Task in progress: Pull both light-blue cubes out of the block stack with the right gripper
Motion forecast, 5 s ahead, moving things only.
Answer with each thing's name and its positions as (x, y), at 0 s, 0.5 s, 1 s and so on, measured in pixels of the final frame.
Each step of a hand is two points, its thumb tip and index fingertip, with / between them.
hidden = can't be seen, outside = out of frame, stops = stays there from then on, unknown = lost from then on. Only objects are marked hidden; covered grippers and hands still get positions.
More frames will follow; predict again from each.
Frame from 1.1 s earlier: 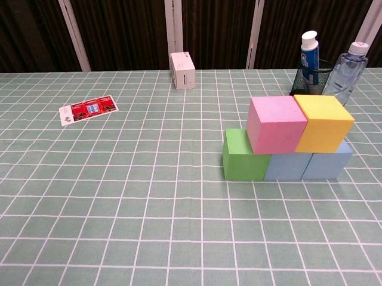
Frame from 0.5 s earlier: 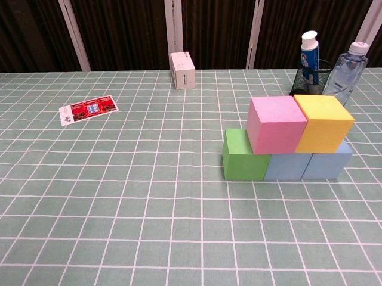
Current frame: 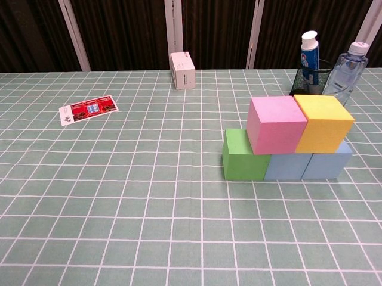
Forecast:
light-blue cube: (322, 153) (322, 153) (322, 153) (322, 153) (321, 152) (325, 148) (344, 132) hidden hidden (381, 166) (381, 166)
yellow cube: (318, 123) (318, 123) (318, 123) (318, 123) (317, 122) (316, 117) (322, 112) (315, 135) stops
right robot hand: outside (381, 152)/(369, 94) (348, 159)/(338, 97) (321, 164)/(319, 111) (312, 161)/(313, 120) (313, 153)/(315, 116) (332, 137)/(331, 102) outside outside outside outside

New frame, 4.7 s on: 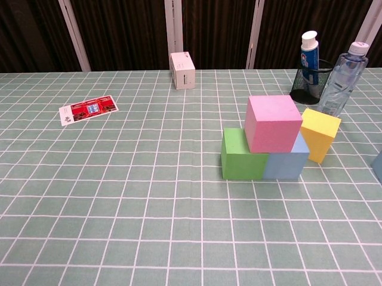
light-blue cube: (281, 153) (281, 153) (281, 153) (281, 153) (281, 153) (281, 153) (280, 156) (284, 148) (335, 98) (361, 101) (367, 124)
pink cube: (272, 123) (272, 123) (272, 123) (272, 123) (272, 123) (272, 123) (271, 125) (261, 116) (222, 106) (212, 105) (212, 105)
yellow cube: (315, 135) (315, 135) (315, 135) (315, 135) (312, 133) (303, 127) (289, 120) (284, 119) (303, 111) (315, 110) (316, 110)
right robot hand: outside outside (381, 179)/(381, 105) (374, 186)/(363, 111) (352, 192)/(339, 124) (320, 188)/(314, 133) (289, 173)/(289, 128) (283, 157)/(286, 120) (331, 104)/(336, 75) (360, 107)/(366, 79) (373, 124)/(376, 79)

